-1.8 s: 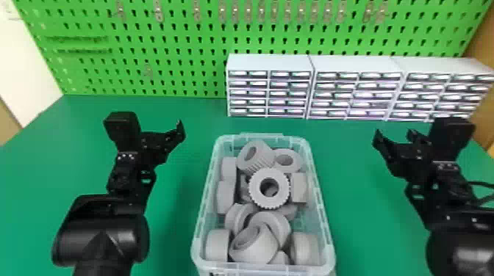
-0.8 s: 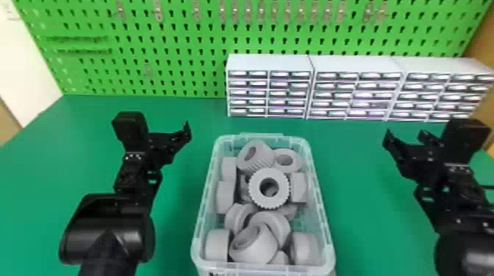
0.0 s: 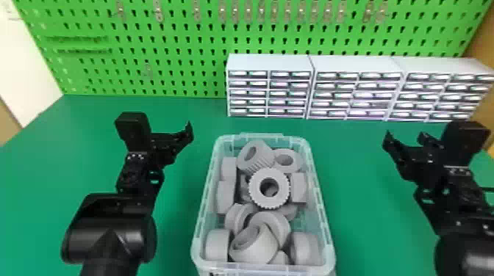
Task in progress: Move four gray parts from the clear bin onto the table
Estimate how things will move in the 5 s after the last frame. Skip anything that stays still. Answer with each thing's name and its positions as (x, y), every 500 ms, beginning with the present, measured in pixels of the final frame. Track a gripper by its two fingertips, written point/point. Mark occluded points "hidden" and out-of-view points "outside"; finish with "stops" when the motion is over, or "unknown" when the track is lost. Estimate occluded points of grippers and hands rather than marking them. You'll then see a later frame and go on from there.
robot's left gripper: (151, 122)/(191, 123) (157, 122)/(195, 124) (158, 125)/(197, 127) (158, 127)/(196, 128) (155, 127)/(194, 128) (151, 128)/(189, 128) (152, 128)/(190, 129) (156, 128)/(194, 129) (158, 128)/(197, 129) stops
robot's right gripper: (392, 131)/(422, 132) (395, 132)/(425, 134) (392, 135)/(422, 136) (391, 134)/(420, 135) (381, 134)/(410, 135) (359, 124)/(386, 124) (343, 124)/(368, 123) (332, 125)/(356, 123) (318, 129)/(341, 126) (293, 135)/(315, 129) (276, 145)/(297, 137)

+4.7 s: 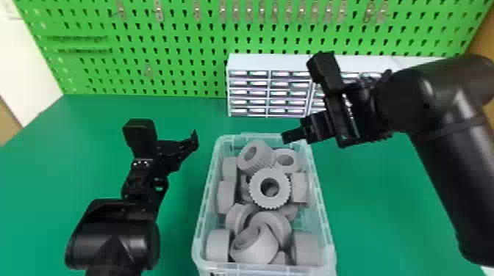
robot's left gripper: (157, 130)/(196, 131) (157, 130)/(196, 132) (158, 128)/(196, 130) (159, 129)/(197, 130) (158, 128)/(197, 129) (157, 128)/(195, 129) (158, 128)/(196, 129) (157, 127)/(195, 128) (155, 124)/(193, 125) (153, 117)/(192, 118) (151, 116)/(191, 117)
robot's right gripper: (283, 137)/(304, 131) (274, 152)/(294, 144) (268, 169)/(287, 160) (266, 174)/(285, 164) (264, 177)/(283, 167) (264, 183)/(282, 173) (266, 185)/(285, 175) (272, 185)/(291, 175) (271, 187)/(290, 177) (259, 180)/(278, 170) (259, 182)/(277, 173)

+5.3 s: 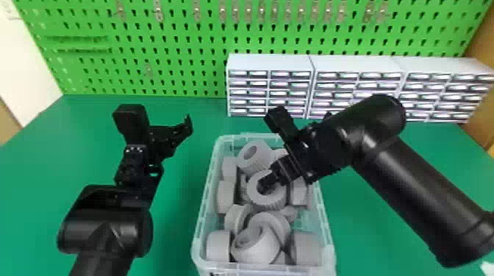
gray toothed gear: (266, 190) (266, 190) (262, 193) (260, 194) (258, 187) (259, 181) (257, 171) (258, 158) (283, 142) (319, 137) (350, 146)
robot's left gripper: (150, 115)/(189, 116) (148, 113)/(188, 114) (146, 112)/(186, 113) (144, 112)/(185, 114) (145, 113)/(186, 115) (145, 115)/(186, 116) (145, 117)/(186, 118) (145, 119)/(186, 120) (146, 122)/(186, 123) (150, 125)/(190, 125) (155, 128)/(193, 128)
robot's right gripper: (262, 184)/(280, 174) (262, 185)/(280, 175) (265, 183)/(273, 179) (265, 182)/(272, 178) (263, 174)/(270, 170) (265, 163)/(271, 160) (261, 157)/(268, 154) (263, 140)/(270, 137) (292, 124)/(300, 122) (329, 122)/(337, 121) (363, 131)/(371, 131)

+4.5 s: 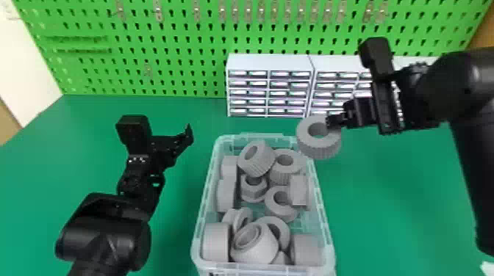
gray toothed gear: (319, 137) (350, 146) (361, 157) (359, 172) (357, 184) (356, 195) (355, 207) stops
robot's right gripper: (329, 122)/(337, 121) (363, 131)/(371, 131) (376, 143)/(384, 144) (369, 160)/(378, 161) (371, 177)/(379, 178) (368, 191)/(376, 192) (367, 198)/(375, 199) (366, 200)/(375, 201) (361, 196)/(384, 199) (359, 171)/(383, 173) (344, 143)/(367, 142)

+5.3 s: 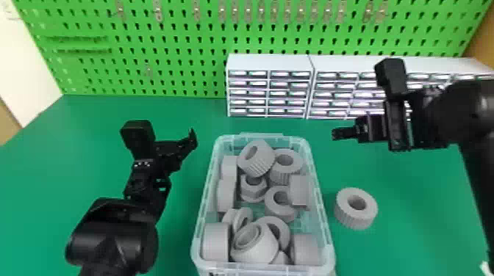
robot's right gripper: (334, 135)/(357, 134) (312, 126)/(333, 123) (294, 119)/(314, 114) (279, 118)/(299, 111) (273, 126)/(292, 118) (274, 136)/(292, 129) (272, 149)/(290, 141) (269, 157)/(286, 149) (272, 168)/(290, 158) (273, 172)/(293, 160) (270, 171)/(289, 155)

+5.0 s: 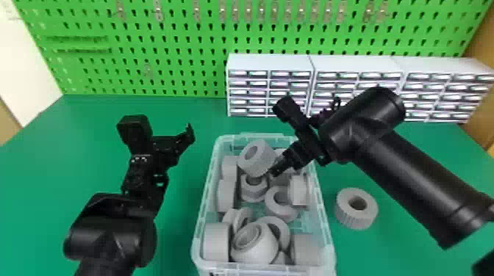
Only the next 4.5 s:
gray ribbed gear: (256, 158) (257, 158) (258, 159) (259, 159) (260, 158) (255, 159) (248, 160) stops
gray toothed gear: (285, 167) (285, 168) (286, 169) (286, 170) (285, 169) (281, 168) (276, 167) stops
robot's right gripper: (270, 171)/(289, 155) (271, 177)/(289, 161) (275, 182)/(289, 170) (281, 182)/(285, 178) (281, 179)/(285, 176) (283, 173)/(293, 165) (282, 171)/(297, 160) (273, 162)/(289, 151) (265, 169)/(281, 155) (262, 173)/(278, 158)

